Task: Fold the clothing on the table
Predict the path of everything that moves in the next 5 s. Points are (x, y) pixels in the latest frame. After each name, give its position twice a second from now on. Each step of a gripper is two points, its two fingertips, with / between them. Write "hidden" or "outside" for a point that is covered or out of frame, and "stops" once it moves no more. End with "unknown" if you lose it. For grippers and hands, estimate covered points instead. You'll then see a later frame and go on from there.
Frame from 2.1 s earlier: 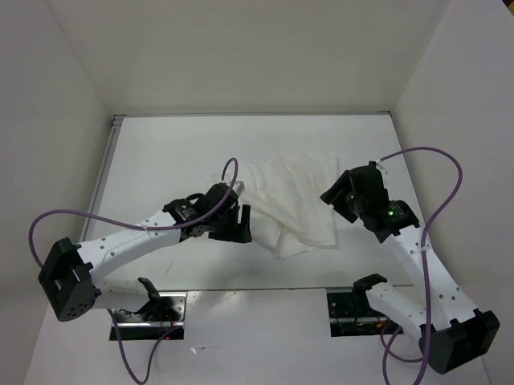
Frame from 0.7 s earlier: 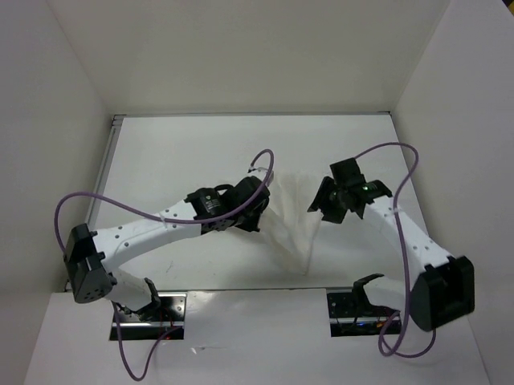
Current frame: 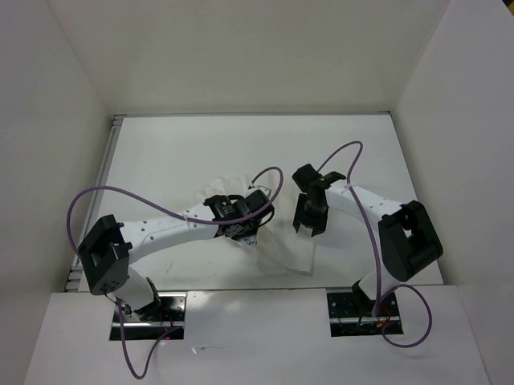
white pleated skirt: (268, 221) (270, 220) (262, 196) (280, 198) (268, 219) (281, 219) (283, 206) (271, 215) (248, 233) stops
robot's left gripper: (248, 238)/(248, 238) (241, 227)/(241, 227) (232, 202)/(232, 202) (232, 191)/(232, 191) (204, 205)/(205, 205) (220, 155)/(239, 149) (216, 182)/(234, 175) (209, 199)/(226, 188) (208, 198)/(220, 190) (205, 200)/(215, 193) (208, 204)/(216, 199)
robot's right gripper: (298, 231)/(311, 235) (304, 242)/(307, 243) (291, 195)/(291, 195) (298, 177)/(298, 177) (318, 177)/(318, 177) (291, 144)/(300, 148) (306, 154)/(318, 158) (300, 194)/(301, 194) (281, 233)/(283, 234) (280, 201)/(283, 202) (286, 205)/(289, 206)

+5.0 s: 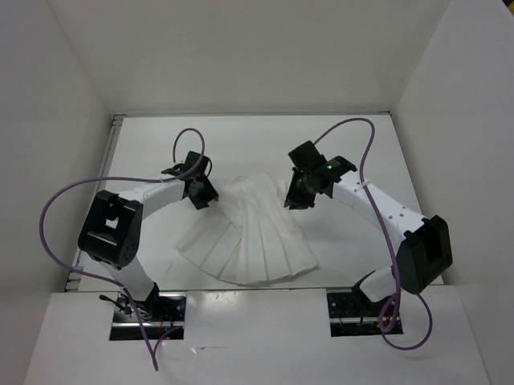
white pleated skirt: (248, 233) (248, 233) (254, 234) (267, 221) (277, 213) (291, 237) (288, 251) (262, 256) (257, 250) (254, 246) (253, 245)
robot's left gripper: (208, 204)/(216, 199) (212, 202)/(217, 198) (224, 195)/(224, 195) (288, 159)/(288, 159) (274, 148)/(274, 148) (321, 193)/(321, 193) (277, 160)/(277, 160) (227, 178)/(227, 178) (217, 182)/(217, 182) stops
robot's right gripper: (286, 205)/(289, 206) (286, 207)/(289, 208) (291, 204)/(294, 205) (342, 175)/(345, 178) (348, 176)/(351, 178) (351, 182)/(353, 185) (349, 183)/(351, 186) (337, 190)/(340, 193) (311, 201)/(317, 204) (297, 202)/(303, 206) (294, 199)/(300, 203)

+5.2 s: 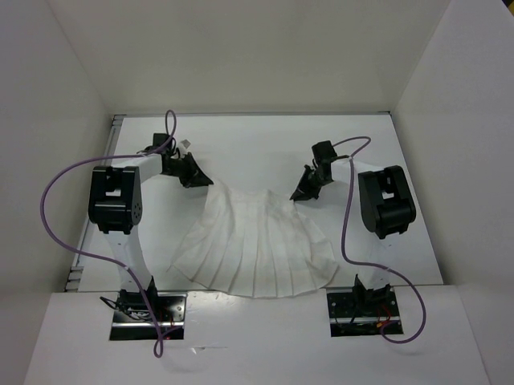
white pleated skirt: (253, 245) (259, 213) (256, 99) (262, 171) (268, 221) (271, 208) (274, 196) (261, 210) (255, 204) (250, 198) (250, 206)
robot's left gripper: (212, 183)/(212, 183) (206, 155)/(206, 155) (197, 80)/(197, 80) (209, 215)/(209, 215) (206, 210)/(206, 210) (214, 172)/(214, 172) (219, 173)/(219, 173) (213, 184)/(213, 184) (207, 182)/(207, 182) (201, 184)/(201, 184) (195, 188)/(195, 188)
robot's right gripper: (292, 199)/(292, 199) (303, 159)/(303, 159) (325, 81)/(325, 81) (308, 228)/(308, 228) (318, 220)/(318, 220) (316, 198)/(316, 198) (322, 198)/(322, 198) (324, 202)/(324, 202) (314, 180)/(314, 180) (305, 170)/(305, 170) (308, 192)/(308, 192)

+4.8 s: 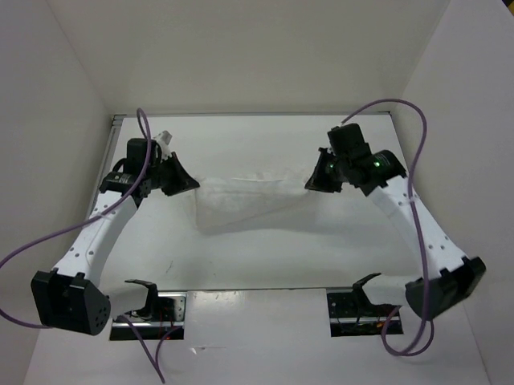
white pleated skirt: (247, 199) (254, 216) (257, 217) (259, 210) (261, 210) stops
robot's left gripper: (197, 184)/(197, 184) (189, 194)/(189, 194) (195, 191)/(195, 191) (207, 182)/(207, 182) (185, 166)/(207, 156) (178, 211)/(199, 198) (185, 223)/(206, 210) (195, 222)/(206, 214) (209, 218)/(209, 218) (208, 220)/(208, 220) (214, 199)/(214, 199)
robot's right gripper: (308, 186)/(308, 186) (300, 197)/(300, 197) (299, 197)/(299, 197) (304, 192)/(304, 192) (310, 176)/(324, 182) (295, 208)/(311, 213) (295, 212)/(311, 218) (293, 207)/(308, 214) (279, 207)/(293, 213) (262, 217)/(262, 217) (254, 226)/(254, 226)

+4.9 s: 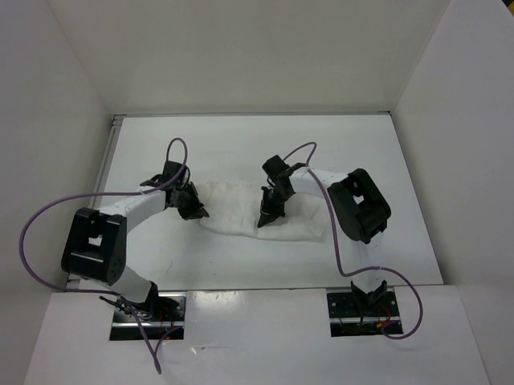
white pleated skirt: (261, 210) (270, 208) (275, 211) (280, 213) (280, 214) (281, 215) (281, 214) (288, 212) (288, 212) (291, 210) (298, 207)
robot's left gripper: (208, 215)/(208, 215) (230, 193)/(230, 193) (230, 195)/(230, 195) (246, 203)/(246, 203) (285, 211)/(285, 211) (297, 219)/(297, 219) (301, 218)/(314, 215) (309, 184)/(324, 180) (276, 190)/(291, 186) (258, 198)/(273, 192) (252, 203)/(267, 197)
robot's right gripper: (259, 226)/(259, 226) (251, 225)/(251, 225) (285, 197)/(292, 200) (303, 221)/(308, 223) (297, 226)/(300, 227) (294, 225)/(296, 226) (296, 221)/(298, 222) (323, 191)/(329, 195) (320, 198)/(334, 204) (314, 207)/(314, 207) (329, 201)/(329, 201)

